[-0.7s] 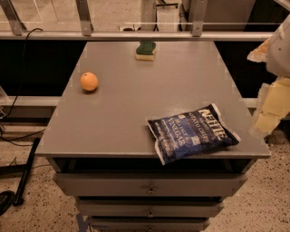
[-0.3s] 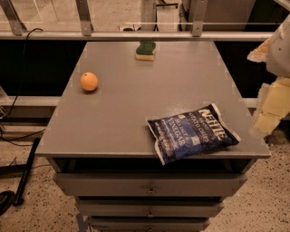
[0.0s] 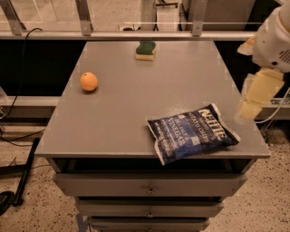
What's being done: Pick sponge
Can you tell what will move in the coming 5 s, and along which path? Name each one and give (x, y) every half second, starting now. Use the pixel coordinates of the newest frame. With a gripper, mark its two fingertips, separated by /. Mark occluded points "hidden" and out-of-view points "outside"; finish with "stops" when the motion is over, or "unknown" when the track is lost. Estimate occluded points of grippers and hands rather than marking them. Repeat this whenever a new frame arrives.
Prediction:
robot gripper with yellow fingers: (239, 121)/(238, 50) (212, 97)/(225, 40) (191, 81)/(211, 36) (175, 72)/(198, 36) (164, 68)/(189, 35) (151, 63)/(178, 34) (142, 62)/(168, 36) (137, 61)/(163, 37) (136, 60)/(160, 39) (136, 59)/(158, 41) (138, 55)/(155, 41)

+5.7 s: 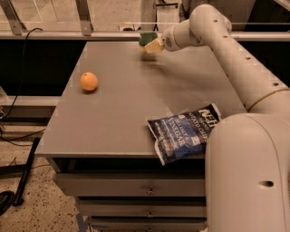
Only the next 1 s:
robot gripper with yellow fingers: (141, 49)/(150, 40) (145, 50)/(153, 39) (149, 50)/(155, 38)

